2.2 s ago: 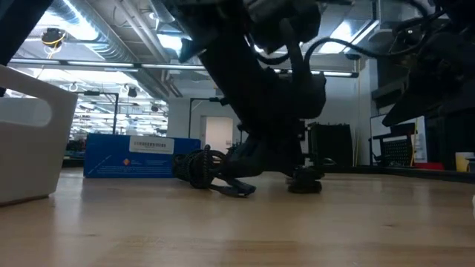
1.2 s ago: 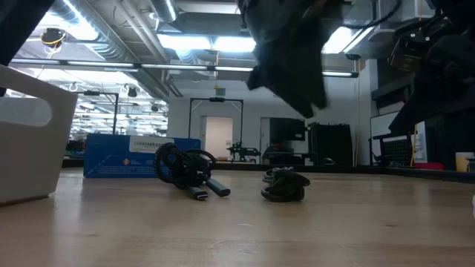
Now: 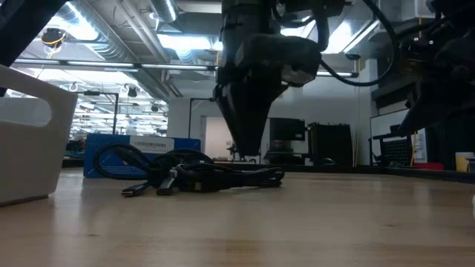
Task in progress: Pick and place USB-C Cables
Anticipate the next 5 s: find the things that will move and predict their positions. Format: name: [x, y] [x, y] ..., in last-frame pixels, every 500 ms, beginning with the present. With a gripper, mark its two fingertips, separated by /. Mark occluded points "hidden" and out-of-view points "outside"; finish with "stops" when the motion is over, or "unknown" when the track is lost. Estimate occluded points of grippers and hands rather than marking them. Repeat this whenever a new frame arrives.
smooth black USB-C cable: [230, 178] [230, 178] [223, 125] [193, 76] [76, 41] [8, 32] [9, 50] [8, 47] [12, 47] [16, 46] [21, 44]
robot's left gripper: [248, 156]/[254, 158] [234, 175]/[242, 178] [236, 195]/[239, 197] [196, 66]/[196, 65] outside outside outside outside outside outside outside
robot's right gripper: [400, 138]/[399, 140] [402, 140]/[400, 141] [402, 141]/[401, 142] [404, 143]/[403, 144] [407, 146]/[406, 146] [411, 148]/[410, 149] [413, 150]/[411, 150] [418, 151]/[416, 152] [463, 160]/[457, 161] [450, 158]/[447, 159] [435, 156]/[433, 157]

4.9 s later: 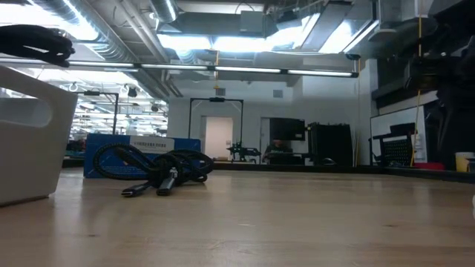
white USB-C cable: [474, 206] [474, 206] [474, 206] [474, 206] [474, 206] [474, 206] [474, 206] [473, 205] [464, 199] [387, 194] [381, 194]
robot's left gripper: outside outside outside outside outside [269, 17]/[277, 8] stops
robot's right gripper: [445, 157]/[443, 159] [434, 156]/[432, 157] [434, 156]/[432, 157] [435, 157]/[433, 158] [457, 146]/[452, 148] outside outside outside outside [366, 191]/[359, 191] [383, 115]/[377, 118]

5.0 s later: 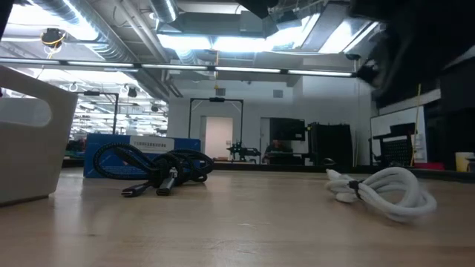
white USB-C cable: [381, 194] [381, 194] [381, 194] [376, 193] [351, 192] [326, 191] [321, 191] [320, 191] [309, 175] [263, 99] [73, 12]
robot's left gripper: [270, 16]/[278, 7] [300, 11]/outside [384, 108]/[400, 102] [403, 155]/[425, 151] [365, 187]/[384, 187] [307, 187]/[318, 190] [296, 118]/[294, 114] [308, 159]/[299, 167] [288, 200]/[276, 210] [249, 118]/[249, 118] [90, 8]/[90, 8]
robot's right gripper: [390, 111]/[384, 115] outside outside outside outside outside outside outside outside outside outside

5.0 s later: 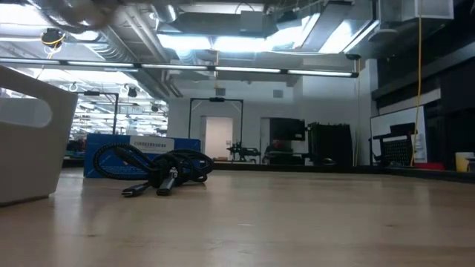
black braided USB-C cable: [153, 168] [153, 168] [153, 168] [153, 168] [150, 168] [153, 151] [191, 69] [69, 25] [14, 41] [8, 70] [13, 97]
white plastic bin: [30, 136] [30, 136] [30, 136] [30, 136] [30, 136] [27, 137] [17, 137] stops
robot's left gripper: [90, 8]/[90, 8] outside outside [199, 86]/[206, 85] [190, 140]/[196, 141] [171, 196]/[174, 199] [249, 69]/[250, 68] [83, 46]/[82, 45] outside outside outside

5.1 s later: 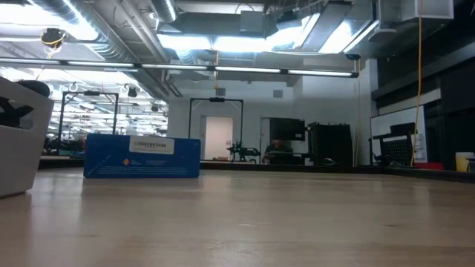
black braided USB-C cable: [13, 102] [13, 102] [15, 104] [36, 108] [77, 113] [97, 115] [102, 116] stops
white plastic bin: [17, 137] [17, 137] [18, 137] [30, 136] [49, 135] [58, 136] stops
robot's left gripper: outside outside outside outside outside outside outside outside outside [98, 1]/[97, 0] [101, 26]/[98, 23]
robot's right gripper: outside outside outside outside outside outside outside outside outside/[429, 1] outside outside

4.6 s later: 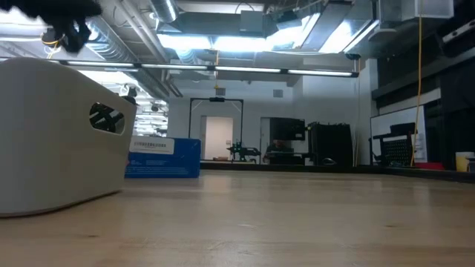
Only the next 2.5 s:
robot's left gripper: [101, 6]/[100, 4] [105, 30]/[103, 27] [112, 35]/[110, 33] [111, 44]/[109, 42] stops
robot's right gripper: outside outside/[467, 15] [445, 43]/[437, 47] [433, 48]/[426, 51] stops

